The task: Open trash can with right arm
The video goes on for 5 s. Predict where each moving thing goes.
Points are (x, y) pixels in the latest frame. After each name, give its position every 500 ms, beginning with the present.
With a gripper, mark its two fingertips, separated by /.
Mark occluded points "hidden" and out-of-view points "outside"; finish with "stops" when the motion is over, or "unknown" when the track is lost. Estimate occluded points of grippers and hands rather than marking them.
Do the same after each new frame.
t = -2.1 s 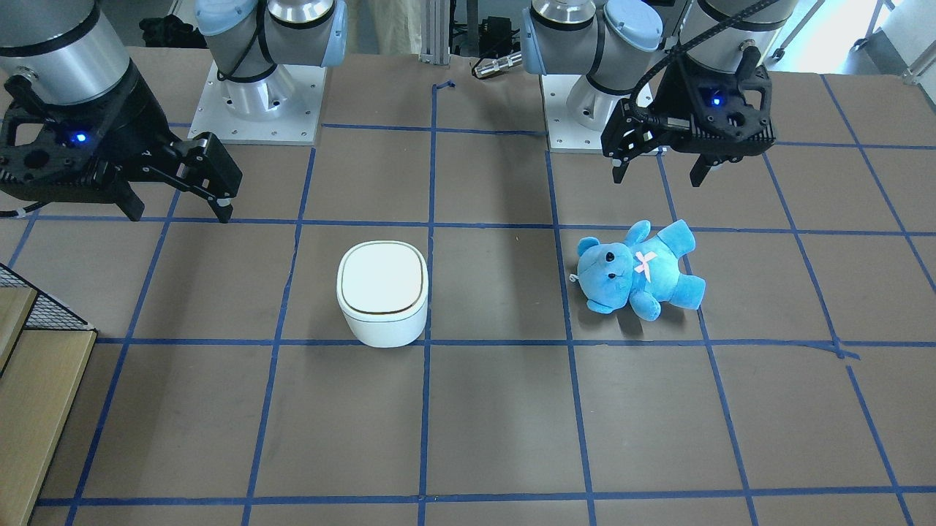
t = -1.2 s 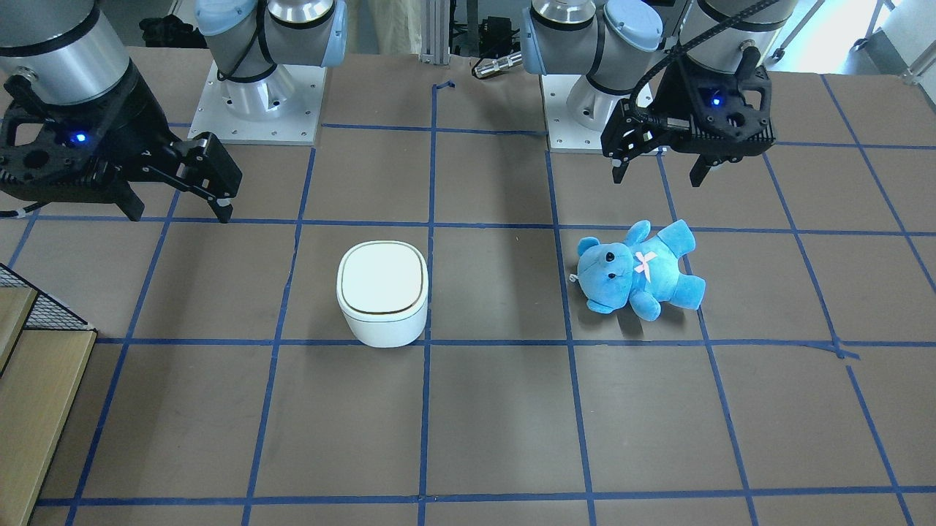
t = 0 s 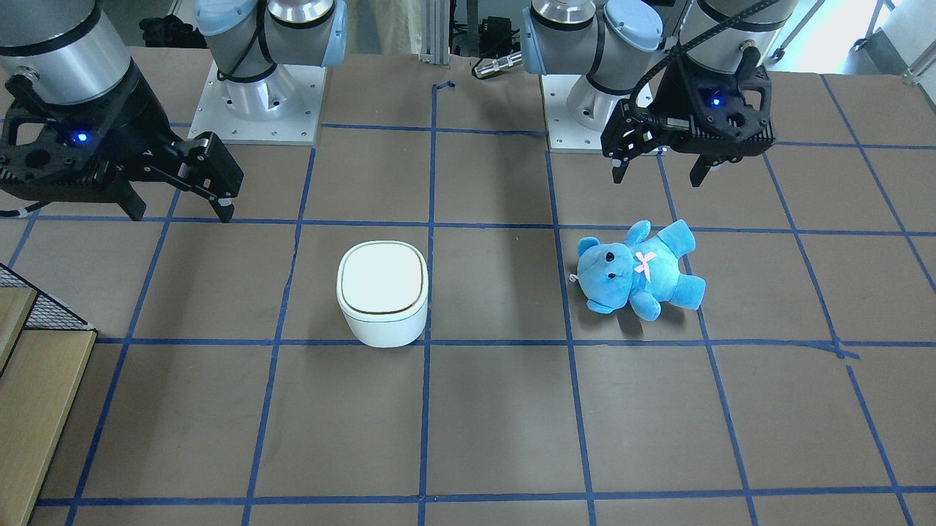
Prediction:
robot's right gripper: (227, 216)/(146, 214) (308, 217)/(240, 214) (367, 222)/(362, 222) (386, 249)/(386, 249) (364, 268)/(364, 268) (362, 276)/(362, 276) (362, 273)/(362, 273) (361, 269)/(360, 269) (353, 220)/(353, 220) (294, 248)/(278, 248) (244, 262)/(170, 270)

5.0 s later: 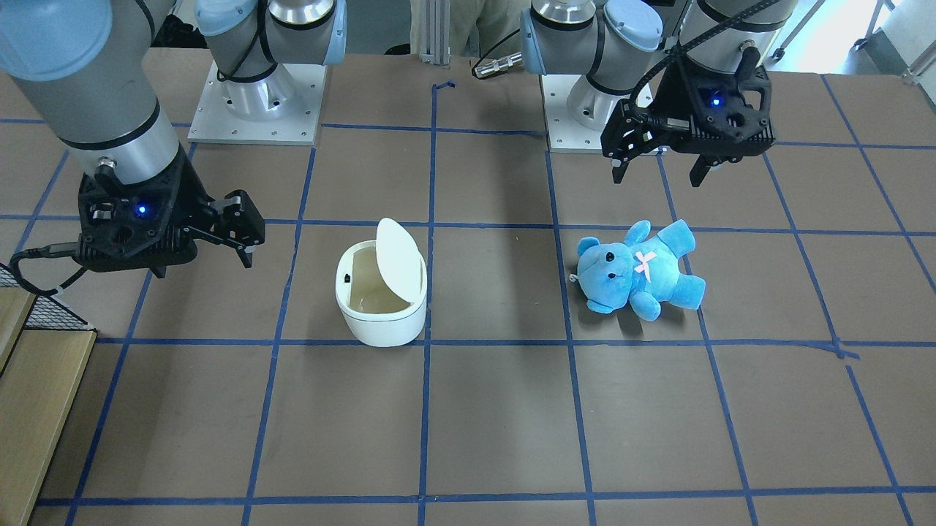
robot's right gripper: (244, 263)/(171, 270) (238, 259)/(157, 268) (247, 233)/(168, 234) (236, 226)/(156, 225) (221, 223)/(137, 221) (223, 223)/(140, 217) (224, 224)/(142, 218) (230, 216)/(151, 210) (251, 200)/(174, 198) stops

